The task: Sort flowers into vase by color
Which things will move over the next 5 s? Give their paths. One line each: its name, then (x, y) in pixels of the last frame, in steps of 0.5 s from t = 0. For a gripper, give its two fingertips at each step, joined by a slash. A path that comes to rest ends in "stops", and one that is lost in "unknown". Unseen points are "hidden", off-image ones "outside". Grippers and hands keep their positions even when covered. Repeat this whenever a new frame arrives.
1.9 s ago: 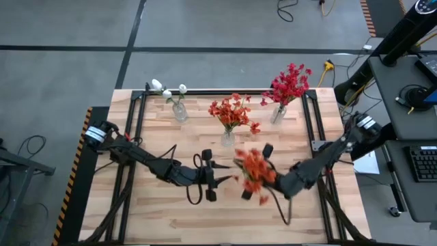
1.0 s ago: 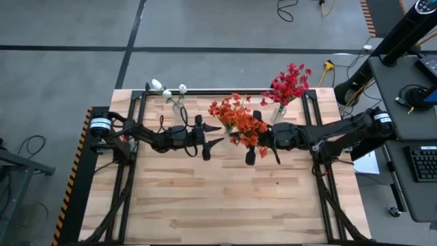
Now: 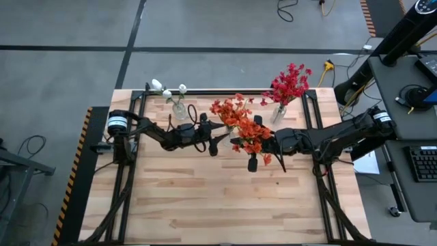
orange flower bouquet: (251, 138) (251, 139) (251, 139) (249, 135) (247, 131) (243, 128) (240, 125) (237, 124) (235, 124) stops
robot's right gripper: (231, 140)/(231, 140) (230, 140)/(230, 140) (230, 139)/(230, 139) (229, 136)/(229, 136) (225, 130)/(225, 130) (225, 126)/(225, 126) (223, 122)/(223, 122) stops

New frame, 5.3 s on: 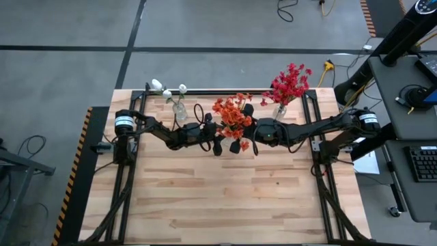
orange flower bouquet: (234, 123) (235, 124) (235, 124) (229, 125) (220, 128) (210, 146) (215, 183) (215, 186) stops
orange flower bouquet: (234, 113) (234, 113) (235, 113) (235, 113) (234, 113) (233, 113) (232, 113) (235, 116) (238, 120) (239, 121) (237, 115)
robot's right gripper: (221, 122)/(221, 122) (222, 123)/(222, 123) (222, 124)/(223, 121) (225, 128)/(229, 120) (225, 128)/(227, 122) (219, 133)/(222, 124) (218, 138)/(219, 128) (232, 163)/(230, 154) (236, 174)/(235, 165) (233, 169)/(232, 159) (229, 161)/(229, 150)

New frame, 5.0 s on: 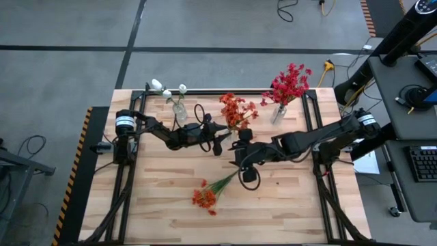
orange flower bouquet: (216, 189) (216, 189) (216, 189) (216, 189) (216, 189) (216, 189) (215, 189) (214, 188) (214, 191) (216, 194) (217, 174)
robot's left gripper: (230, 127)/(232, 133) (227, 127)/(230, 135) (223, 128)/(226, 137) (217, 136)/(219, 147) (205, 145)/(207, 157) (197, 149)/(200, 161) (200, 155)/(203, 167) (201, 155)/(203, 167) (200, 151)/(203, 163) (203, 154)/(204, 166) (215, 141)/(218, 152)
robot's right gripper: (229, 161)/(229, 150) (231, 156)/(231, 145) (233, 158)/(232, 147) (237, 173)/(235, 161) (228, 188)/(227, 178) (225, 198)/(222, 185) (223, 192)/(220, 181) (221, 187)/(220, 185) (225, 192)/(225, 191) (226, 194)/(225, 193) (227, 170)/(227, 169)

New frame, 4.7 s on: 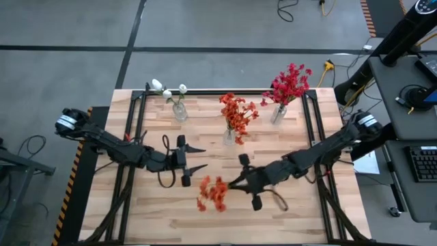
orange flower bouquet: (216, 191) (218, 162) (218, 144) (216, 145) (217, 145) (218, 142) (218, 140) (222, 131) (223, 127) (221, 123) (220, 119)
robot's left gripper: (206, 152)/(207, 165) (221, 133)/(224, 143) (226, 127)/(230, 136) (227, 124)/(232, 134) (229, 125)/(233, 136) (231, 125)/(235, 134) stops
robot's right gripper: (227, 188)/(226, 187) (225, 160)/(225, 159) (223, 145)/(223, 145) (223, 146)/(223, 145) (223, 145)/(223, 145) (224, 142)/(224, 142) (224, 142)/(224, 141) (224, 135)/(224, 135) (228, 127)/(228, 127) (225, 122)/(225, 122) (223, 120)/(223, 119)

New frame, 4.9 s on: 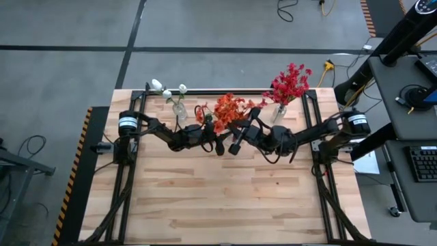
robot's right gripper: (224, 119)/(224, 119) (223, 119)/(224, 119) (224, 119)/(224, 118) (223, 121)/(223, 120) (223, 123)/(223, 122) (222, 129)/(226, 122) (221, 127)/(225, 120) (224, 124)/(224, 123) (225, 123)/(225, 123) (226, 125)/(226, 125) (226, 127)/(226, 127)

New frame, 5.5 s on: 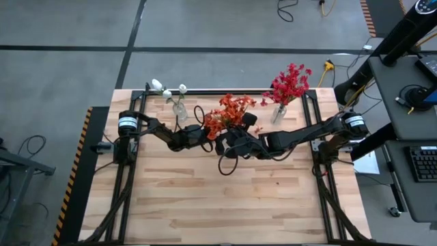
orange flower bouquet: (221, 124) (222, 124) (224, 121) (224, 119) (226, 118) (226, 117) (227, 118) (227, 120) (227, 123) stops
orange flower bouquet: (238, 115) (238, 115) (239, 116) (241, 117) (243, 118) (243, 119) (244, 120) (244, 122) (243, 126) stops
robot's right gripper: (227, 126)/(227, 126) (225, 129)/(228, 124) (227, 134)/(231, 127) (227, 136)/(231, 128) (227, 135)/(232, 126) (225, 135)/(230, 126) (224, 136)/(228, 127) (221, 137)/(225, 128) (219, 135)/(224, 125) (219, 133)/(223, 123) (217, 132)/(221, 122)

